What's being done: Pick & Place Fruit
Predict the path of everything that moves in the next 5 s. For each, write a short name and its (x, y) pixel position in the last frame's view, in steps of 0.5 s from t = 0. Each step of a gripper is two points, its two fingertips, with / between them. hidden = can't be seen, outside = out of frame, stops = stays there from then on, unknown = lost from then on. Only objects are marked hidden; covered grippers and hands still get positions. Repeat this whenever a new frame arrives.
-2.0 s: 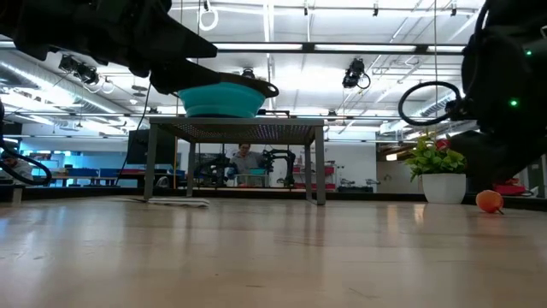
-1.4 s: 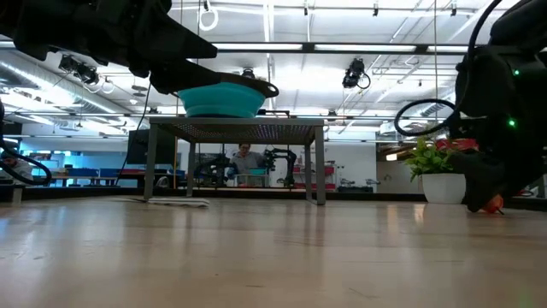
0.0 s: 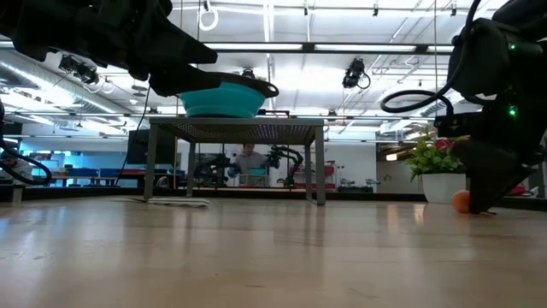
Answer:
orange-red pear: (466, 202) (440, 202) (414, 203) (434, 203) (417, 202) (418, 201) (423, 202) (424, 202) (420, 202) stops
robot's right gripper: (476, 214)/(483, 211) (455, 208)/(458, 208) (407, 166)/(408, 169) (377, 131)/(378, 134) (423, 167)/(421, 168) (410, 168)/(409, 166) (421, 186)/(424, 184) (416, 182)/(419, 180) stops

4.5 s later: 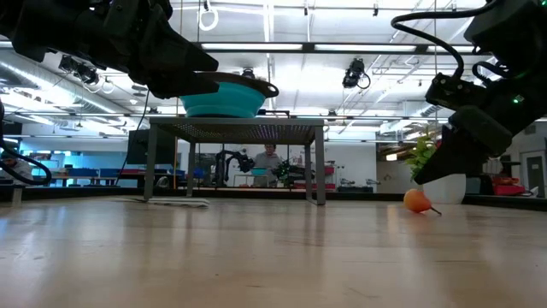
orange-red pear: (417, 201) (418, 201) (418, 201) (416, 201) (417, 201) (417, 201) (410, 187) (402, 167) (387, 144) (374, 126) (362, 114)
robot's left gripper: (219, 87)/(219, 67) (219, 86)/(219, 66) (222, 78)/(221, 58) (222, 79)/(221, 58) (222, 79)/(220, 58) (222, 79)/(220, 58) (221, 80)/(220, 59) (222, 79)/(221, 58) stops
robot's right gripper: (416, 182)/(419, 181) (416, 182)/(419, 181) (415, 185)/(418, 184) (414, 199)/(419, 196) (414, 202)/(419, 198) (398, 214)/(406, 209) (397, 210)/(402, 208) (377, 174)/(379, 176) (360, 140)/(362, 145) (351, 127)/(353, 132) (340, 116)/(342, 120)

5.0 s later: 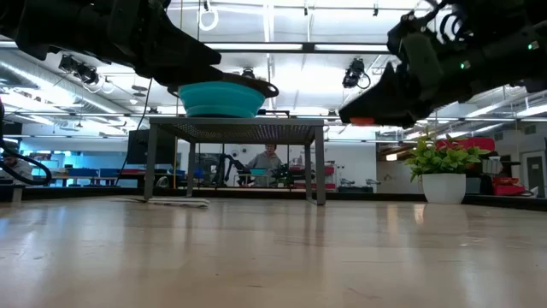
orange-red pear: (362, 114) (378, 109) (323, 50) (262, 19) (259, 32) hidden hidden hidden hidden hidden hidden
robot's left gripper: (223, 75)/(222, 60) (223, 78)/(224, 63) (237, 38)/(230, 42) (239, 13)/(229, 49) (203, 18)/(219, 35) (197, 21)/(215, 24) (200, 19)/(216, 18) (201, 21)/(217, 19) (202, 21)/(217, 20) (211, 6)/(219, 1) outside
robot's right gripper: (340, 116)/(342, 120) (353, 109)/(353, 115) (302, 42)/(303, 53) (240, 8)/(242, 22) (241, 26)/(248, 33) (232, 43)/(237, 48) (227, 53)/(237, 60) (226, 54)/(238, 61) (233, 45)/(245, 53) (269, 18)/(277, 28) (328, 41)/(331, 57)

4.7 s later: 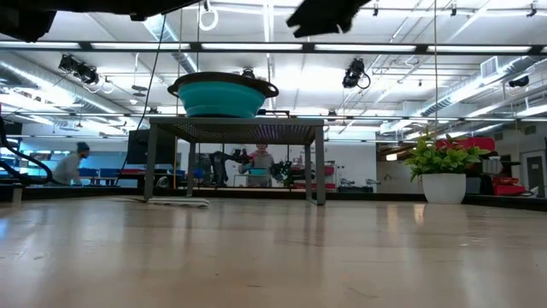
robot's right gripper: (288, 25)/(295, 36) (360, 42)/(355, 61) (385, 31)/(373, 54) (445, 3)/(408, 45) outside/(482, 71) outside/(535, 67) outside outside outside outside outside

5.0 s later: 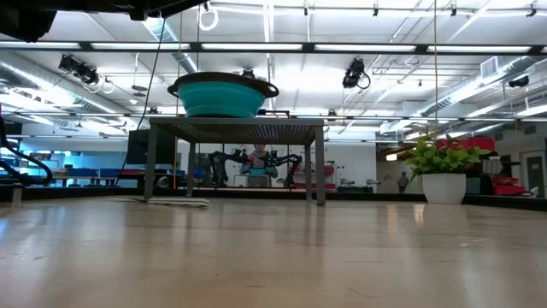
robot's right gripper: outside outside outside outside outside outside outside outside outside outside (513, 101)/(473, 109)

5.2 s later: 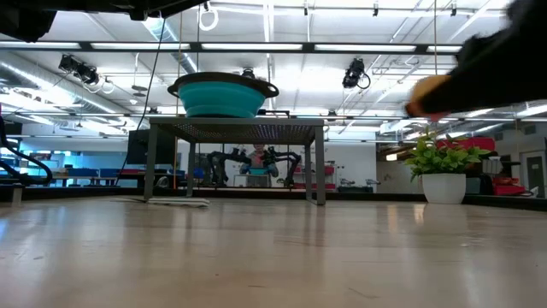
yellow-red pear: (433, 98) (336, 94) (294, 75) (275, 62) (270, 63) (269, 65) (269, 65) (269, 64) (259, 52) (247, 41) (248, 51)
robot's left gripper: outside outside outside outside outside outside outside (213, 5)/outside (181, 17)/outside (179, 2)/outside (181, 12)/(213, 9)
robot's right gripper: (417, 106)/(405, 111) (308, 89)/(311, 96) (278, 75)/(284, 84) (257, 61)/(265, 69) (253, 65)/(262, 72) (253, 63)/(262, 70) (254, 65)/(263, 72) (254, 65)/(263, 72) (237, 38)/(248, 45) (233, 38)/(244, 42) (235, 51)/(245, 55)

